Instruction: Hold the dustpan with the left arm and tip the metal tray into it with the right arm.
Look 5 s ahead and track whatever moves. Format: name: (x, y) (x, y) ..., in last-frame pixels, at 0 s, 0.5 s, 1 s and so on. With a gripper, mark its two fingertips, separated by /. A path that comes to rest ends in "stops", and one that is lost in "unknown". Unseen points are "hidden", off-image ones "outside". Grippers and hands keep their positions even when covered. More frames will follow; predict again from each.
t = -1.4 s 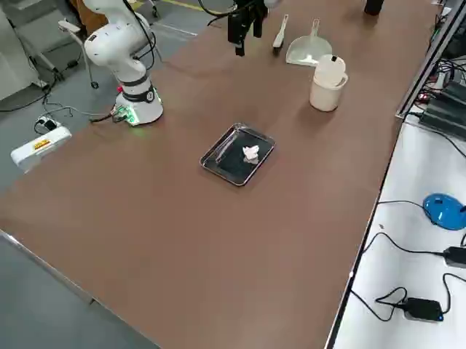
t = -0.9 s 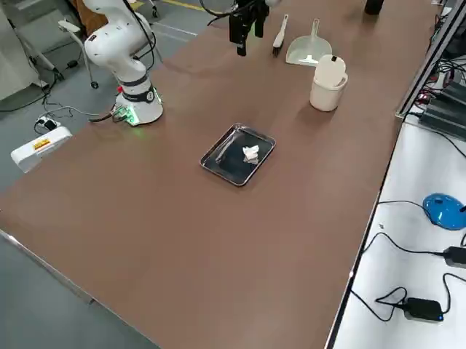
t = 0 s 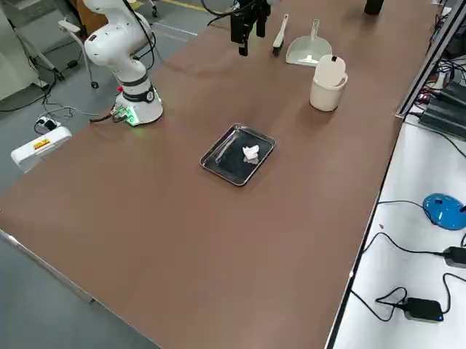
robot's left gripper: outside outside outside outside/(339, 2) (313, 10)/(329, 13) (311, 17)/(327, 19) (309, 20)/(324, 23) (308, 22)/(322, 24) (309, 23)/(320, 25) stops
robot's right gripper: (243, 54)/(259, 36) (244, 53)/(260, 36) (243, 54)/(259, 37) (236, 61)/(254, 44) (238, 88)/(255, 70) (228, 121)/(247, 102) (230, 164)/(247, 145) (223, 183)/(237, 163) (213, 191)/(226, 174) (214, 187)/(225, 172) (219, 183)/(224, 176)

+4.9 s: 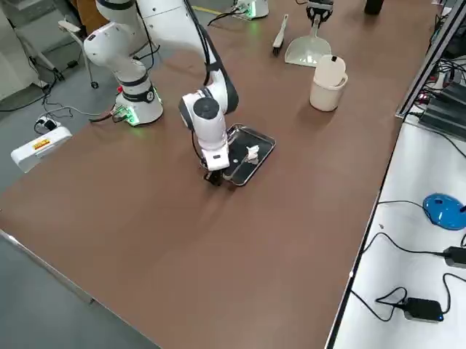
metal tray: (238, 154) (239, 153) (241, 152) (245, 147) (259, 132) (267, 108) (266, 73) (265, 54) (265, 47) stops
crumpled white paper: (250, 153) (253, 151) (255, 150) (260, 145) (278, 130) (288, 108) (285, 76) hidden hidden hidden hidden
pale green dustpan: (308, 49) (305, 50) (302, 51) (297, 53) (288, 59) (281, 65) (279, 73) (277, 76) stops
robot's left gripper: (312, 25)/(318, 25) (315, 24)/(320, 25) (313, 24)/(319, 25) (304, 28)/(310, 29) (292, 33)/(298, 35) (283, 37)/(289, 39) (284, 44)/(290, 45) (282, 47)/(288, 48) stops
robot's right gripper: (218, 183)/(224, 175) (222, 180)/(223, 178) (222, 179)/(223, 177) (230, 170)/(231, 169) (240, 158)/(241, 157) (257, 124)/(258, 123) (260, 77)/(260, 76) (255, 52)/(256, 51) (253, 38)/(254, 38) (255, 37)/(256, 37) (255, 34)/(256, 35)

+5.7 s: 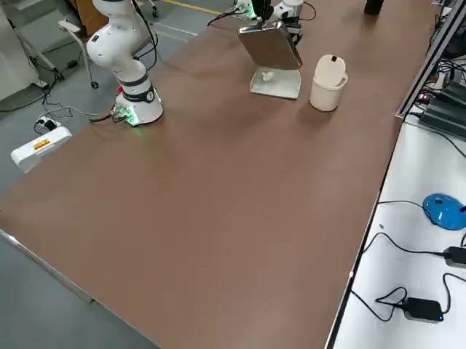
metal tray: (270, 46) (270, 49) (272, 50) (278, 47) (273, 55) (256, 83) (237, 122) (232, 135) (230, 143) (229, 149) (229, 149)
crumpled white paper: (267, 76) (271, 76) (275, 72) (279, 64) (288, 48) (308, 28) (333, 8) (337, 11) (335, 21) (333, 30) (332, 35)
pale green dustpan: (276, 77) (277, 77) (279, 74) (282, 66) (293, 50) (317, 28) (346, 7) (352, 10) (352, 19) (352, 26) (352, 27)
robot's left gripper: (281, 49)/(287, 50) (282, 49)/(288, 50) (283, 49)/(289, 49) (287, 39)/(293, 40) (293, 21)/(299, 22) outside outside outside outside outside outside
robot's right gripper: (260, 28)/(260, 29) (263, 30)/(263, 30) (265, 33)/(266, 34) (273, 36)/(273, 36) (261, 54)/(262, 53) (236, 100)/(237, 99) (221, 141)/(222, 140) (216, 155)/(217, 154) (213, 167)/(214, 166) (213, 170)/(214, 169) (214, 172)/(216, 169)

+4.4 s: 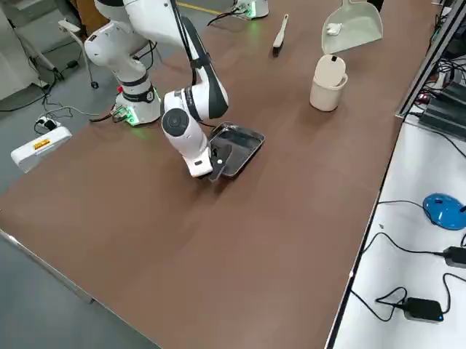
crumpled white paper: (333, 29) (333, 34) (332, 39) (332, 44) (332, 48) (332, 50) (331, 52) (327, 55) (327, 56) (332, 54) (336, 53)
pale green dustpan: (352, 25) (352, 27) (353, 28) (353, 29) (354, 31) (354, 32) (353, 32) (348, 35) (349, 34) (354, 32) (359, 31)
robot's right gripper: (213, 170)/(213, 168) (214, 171)/(216, 169) (213, 172)/(214, 170) (218, 177)/(225, 163) (219, 169)/(230, 146) (222, 135)/(237, 112) (228, 91)/(247, 72) (229, 54)/(247, 37) (225, 53)/(244, 33) (224, 49)/(244, 27) (219, 47)/(240, 24)

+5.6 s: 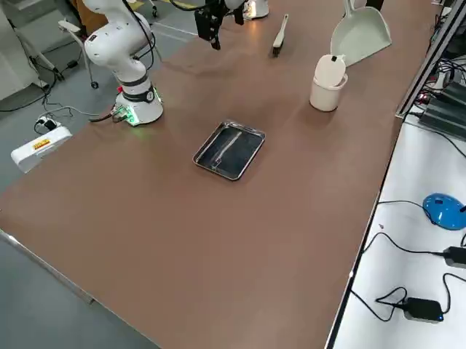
pale green dustpan: (360, 33) (358, 35) (355, 31) (356, 23) (356, 21) (352, 21) (337, 30) (321, 39) (313, 43) (309, 45) (308, 46)
robot's left gripper: outside outside outside outside outside outside (340, 1)/(347, 1) (330, 10)/(336, 12) (323, 16)/(329, 17) (321, 18)/(327, 19) (318, 20)/(324, 21)
robot's right gripper: (217, 47)/(238, 24) (218, 45)/(239, 25) (220, 47)/(241, 31) (224, 57)/(245, 40) (229, 57)/(248, 41) (232, 56)/(250, 39) (234, 55)/(252, 38) (241, 52)/(257, 36) (242, 54)/(259, 38) (241, 56)/(258, 41) (241, 57)/(258, 42)

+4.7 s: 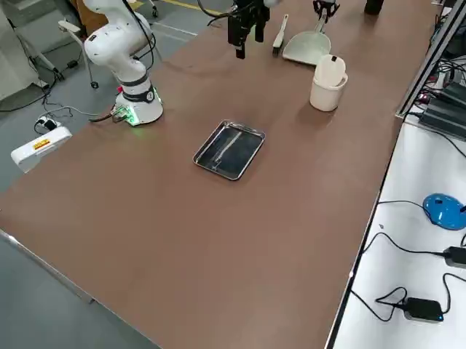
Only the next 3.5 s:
robot's left gripper: (320, 19)/(325, 20) (318, 20)/(324, 21) (315, 20)/(325, 22) (320, 9)/(337, 9) outside outside outside outside

